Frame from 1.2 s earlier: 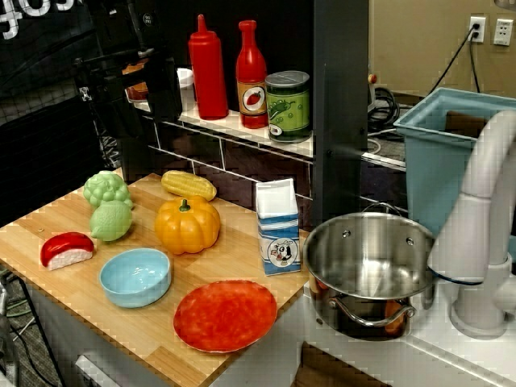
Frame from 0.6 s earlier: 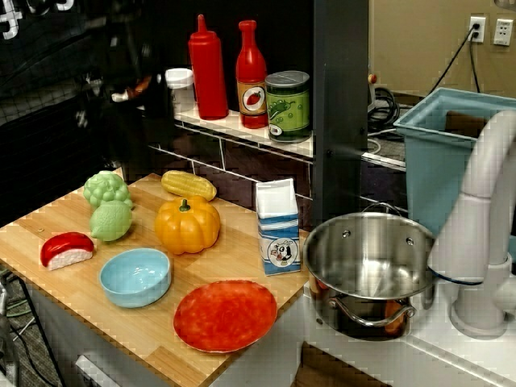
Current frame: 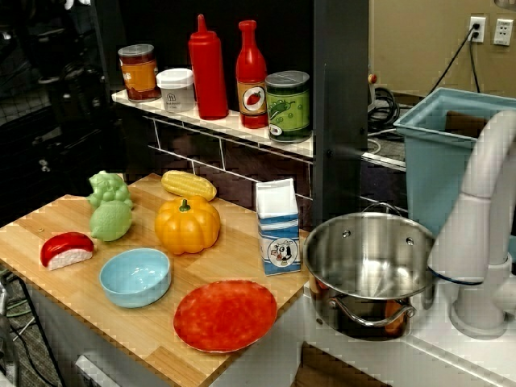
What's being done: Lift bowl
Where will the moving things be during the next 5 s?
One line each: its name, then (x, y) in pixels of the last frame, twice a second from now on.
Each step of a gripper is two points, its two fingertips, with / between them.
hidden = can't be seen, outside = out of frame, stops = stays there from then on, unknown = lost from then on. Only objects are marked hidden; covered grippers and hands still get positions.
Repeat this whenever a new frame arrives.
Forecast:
light blue bowl: (135, 277) (135, 277) (135, 277) (135, 277) (135, 277) (135, 277) (135, 277) (132, 278) (117, 289) (122, 276) (126, 235)
black robot gripper: (84, 194)/(121, 177) (103, 208)/(122, 192) (123, 223)/(122, 207) (125, 244)/(116, 229) (120, 257)/(108, 242) (121, 264)/(108, 249) (123, 272)/(109, 258) (119, 286)/(103, 272) (116, 287)/(107, 278) (123, 268)/(115, 260) (128, 225)/(121, 217)

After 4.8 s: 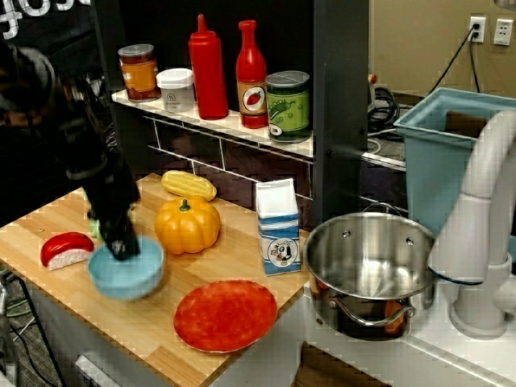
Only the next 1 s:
light blue bowl: (126, 268) (119, 198) (106, 137)
black robot gripper: (127, 257)/(119, 249) (124, 191)/(117, 183) (116, 132)/(110, 125)

